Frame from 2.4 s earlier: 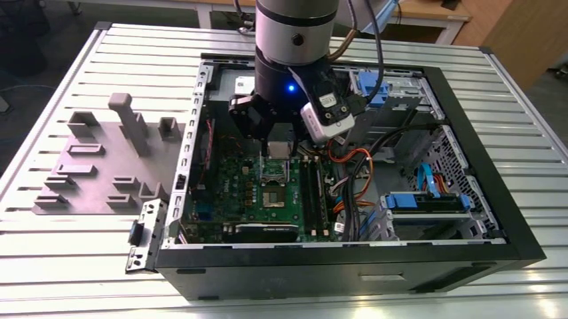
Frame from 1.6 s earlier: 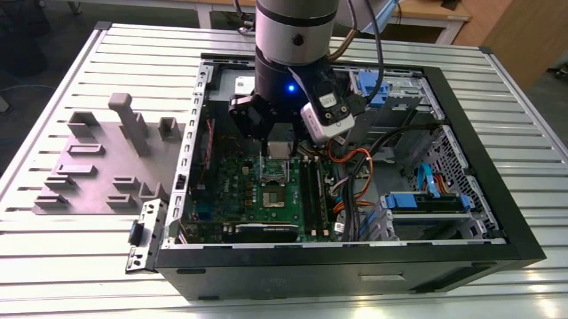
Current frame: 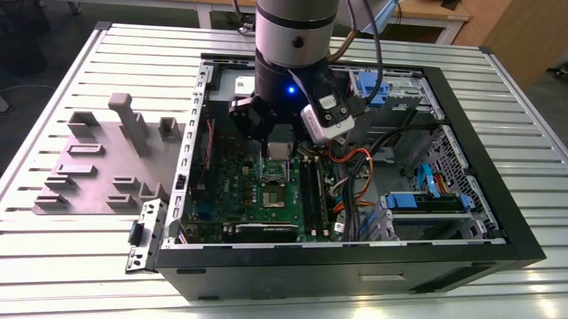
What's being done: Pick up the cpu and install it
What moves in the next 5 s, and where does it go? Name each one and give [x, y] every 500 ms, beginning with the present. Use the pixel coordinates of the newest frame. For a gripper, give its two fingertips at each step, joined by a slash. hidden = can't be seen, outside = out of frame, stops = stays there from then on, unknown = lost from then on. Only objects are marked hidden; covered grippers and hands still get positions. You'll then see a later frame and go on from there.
silver square CPU: [279, 151] [278, 153] [278, 154] [278, 156] [278, 156] [278, 156] [278, 156] [277, 157] [277, 158] [277, 161] [277, 164]
gripper: [294, 155]/[269, 156] [293, 157]/[269, 157] [293, 159]/[269, 159] [293, 160]/[269, 160] [293, 160]/[269, 161] [293, 160]/[269, 161] [293, 160]/[269, 161] [293, 161]/[269, 161] [292, 163]/[269, 162] [292, 166]/[268, 165] [293, 169]/[269, 168]

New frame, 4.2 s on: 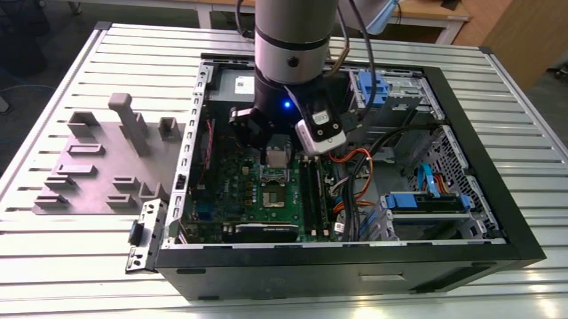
silver square CPU: [277, 159] [277, 162] [277, 165] [277, 167] [277, 167] [277, 169] [277, 172] [277, 175] [277, 178] stops
gripper: [292, 164]/[268, 163] [292, 167]/[269, 167] [293, 170]/[269, 169] [293, 172]/[270, 171] [293, 172]/[270, 171] [293, 172]/[270, 172] [293, 175]/[270, 175] [292, 179]/[270, 179] [292, 184]/[270, 184] [293, 187]/[271, 187] [294, 188]/[271, 188]

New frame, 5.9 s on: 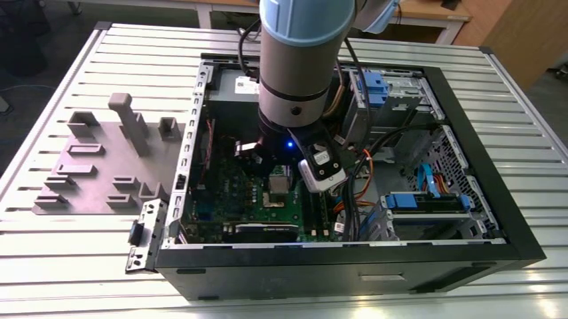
silver square CPU: [279, 184] [279, 186] [278, 187] [278, 189] [277, 190] [276, 192] stops
gripper: [294, 188]/[272, 188] [294, 189]/[271, 189] [293, 191]/[271, 191] [293, 192]/[271, 192] [293, 194]/[271, 194] [290, 196]/[269, 196] stops

